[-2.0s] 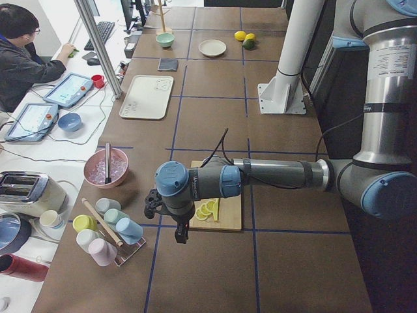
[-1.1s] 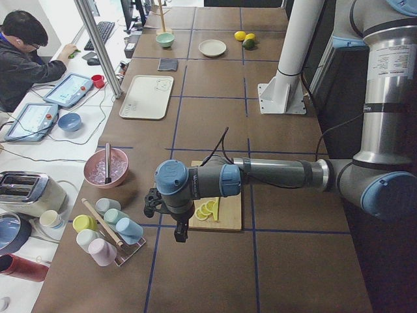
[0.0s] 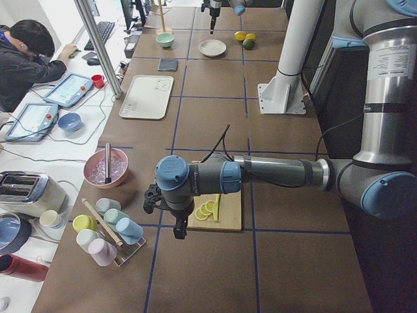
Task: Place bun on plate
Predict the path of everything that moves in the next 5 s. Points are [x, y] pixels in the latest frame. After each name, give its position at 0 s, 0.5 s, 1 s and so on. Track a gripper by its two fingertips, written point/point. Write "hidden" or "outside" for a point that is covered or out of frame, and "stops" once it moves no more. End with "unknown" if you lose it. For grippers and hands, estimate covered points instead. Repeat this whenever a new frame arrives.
round cream plate: [212, 48] [212, 48] [212, 48] [212, 48] [212, 48] [210, 50] [202, 57] [203, 75] [207, 93] stops
robot's right gripper: [212, 35]/[213, 30] [215, 43]/[216, 37] [215, 45]/[216, 40] [215, 45]/[215, 42] [215, 43]/[215, 43] [212, 41]/[212, 41] [204, 51]/[204, 51] [207, 72]/[207, 72] [211, 85]/[211, 85] [211, 86]/[211, 86] [207, 84]/[209, 81]

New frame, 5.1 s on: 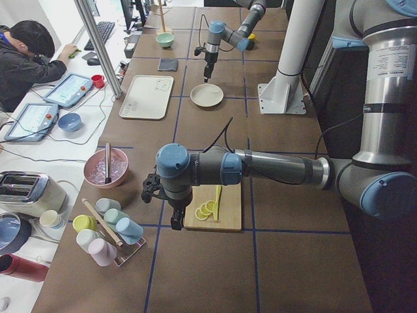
robot's left gripper: [181, 225]/[186, 201] [183, 185]/[187, 164] [193, 160]/[195, 142] [197, 167]/[197, 151] [205, 171]/[205, 156] [210, 174]/[210, 159] [211, 174]/[211, 159] [211, 172]/[211, 158] [211, 170]/[211, 162] [211, 168]/[211, 164] [214, 163]/[214, 161]
robot's right gripper: [207, 84]/[209, 80] [203, 72]/[206, 66] [197, 49]/[198, 42] [196, 28]/[195, 22] [199, 19]/[198, 13] [200, 18]/[198, 12] stops

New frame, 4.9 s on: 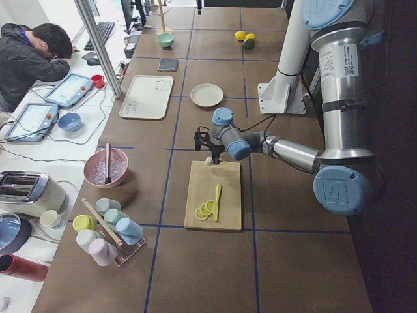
small white bun: [212, 161] [207, 131] [204, 105] [207, 89] [208, 94] [208, 95] [208, 95] [208, 96] hidden hidden [208, 96]
robot's left gripper: [214, 164]/[214, 162] [210, 142]/[209, 141] [207, 105]/[206, 103] [209, 88]/[209, 87] [210, 93]/[209, 92] [210, 96]/[210, 92] [211, 98]/[209, 90] [205, 95]/[204, 85] [190, 113]/[193, 101] [172, 145]/[179, 131] [164, 190]/[172, 171]
robot's right gripper: [200, 16]/[198, 11] [202, 10]/[201, 4] [212, 5]/[211, 0] [215, 6]/[214, 0] [215, 6]/[214, 1] [215, 6]/[214, 1] [214, 6]/[213, 1] [214, 6]/[214, 1] [214, 6]/[213, 2] stops

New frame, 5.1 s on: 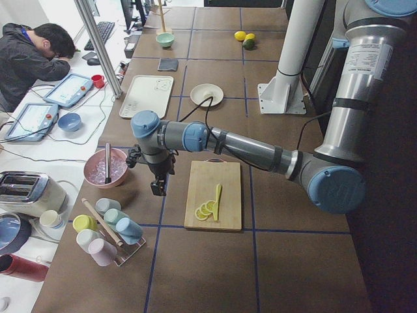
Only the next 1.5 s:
robot's left gripper: [165, 196]/[173, 176] [183, 228]/[186, 204] [190, 238]/[192, 213] [190, 238]/[192, 213]

